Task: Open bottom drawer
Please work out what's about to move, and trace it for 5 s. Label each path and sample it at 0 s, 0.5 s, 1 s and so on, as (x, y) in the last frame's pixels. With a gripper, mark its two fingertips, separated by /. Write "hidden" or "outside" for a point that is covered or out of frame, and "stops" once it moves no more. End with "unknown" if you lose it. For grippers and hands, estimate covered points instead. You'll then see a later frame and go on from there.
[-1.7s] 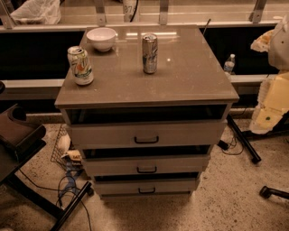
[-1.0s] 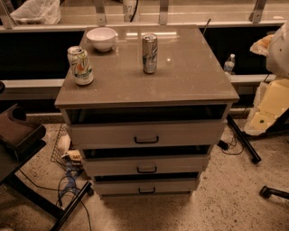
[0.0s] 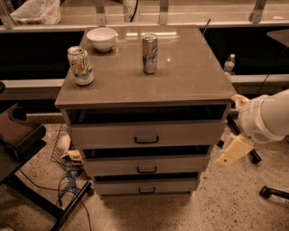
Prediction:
white robot gripper with yellow fingers: (233, 97)/(220, 163) (224, 104)/(206, 165) (214, 111)/(193, 167) (215, 124)/(196, 179) (215, 137)/(198, 190) (212, 149)/(206, 203) (207, 155)/(205, 207) (203, 158)/(200, 208) (194, 165)/(190, 209) (180, 171)/(178, 214) (167, 177)/(166, 219)

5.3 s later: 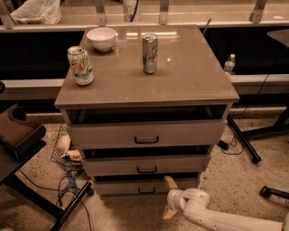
white robot gripper with yellow fingers: (166, 177)/(164, 218) (162, 176)/(160, 214) (158, 175)/(158, 210) (157, 176)/(156, 203) (156, 177)/(155, 197) (156, 177)/(154, 194) (156, 178)/(154, 191) stops

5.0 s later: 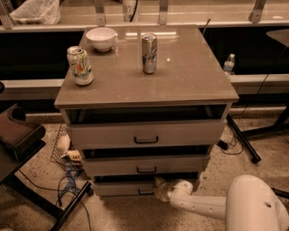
white robot gripper with yellow fingers: (156, 178)/(154, 190) (156, 178)/(154, 191) (156, 178)/(155, 197) (156, 178)/(156, 206) (157, 175)/(156, 208) (158, 178)/(158, 196) (159, 180)/(158, 192) (160, 184)/(159, 195) (161, 187)/(160, 198) (162, 187)/(162, 198) (163, 189)/(163, 200)

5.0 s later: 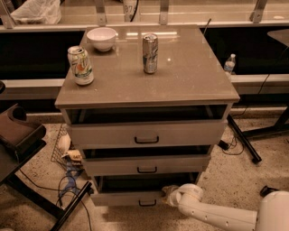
white robot gripper with yellow fingers: (163, 189)/(163, 200) (164, 190)/(163, 201) (165, 191)/(164, 203) (165, 194)/(164, 206) (165, 195)/(164, 207) (165, 195)/(164, 207) (165, 195)/(164, 207) (167, 187)/(164, 213) (170, 181)/(164, 222) (173, 182)/(167, 217) (178, 192)/(174, 214)

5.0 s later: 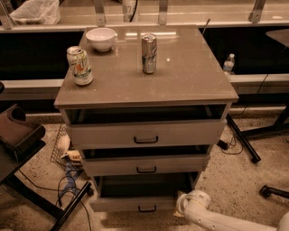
grey drawer with black handle: (147, 194) (147, 195) (147, 196) (147, 196) (147, 196) (147, 196) (147, 196) (147, 196) (147, 196) (147, 198) (147, 202)
white robot gripper with yellow fingers: (178, 192)/(174, 214) (191, 207)/(186, 218) outside outside (187, 212)/(185, 219) (166, 195)/(165, 204) (150, 183)/(149, 194) (148, 185)/(148, 195) (146, 187)/(146, 197) (151, 194)/(151, 203) (153, 197)/(153, 206)

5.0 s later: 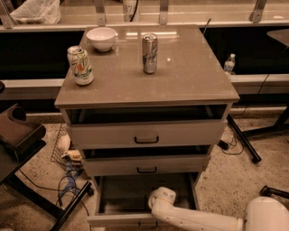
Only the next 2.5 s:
grey drawer with black handle: (147, 202) (147, 206) (147, 209) (148, 211) stops
white robot gripper with yellow fingers: (153, 197)/(153, 206) (158, 206)/(158, 215) (163, 214)/(163, 222) (167, 221)/(167, 228) (168, 223)/(168, 229) (168, 223)/(168, 229)

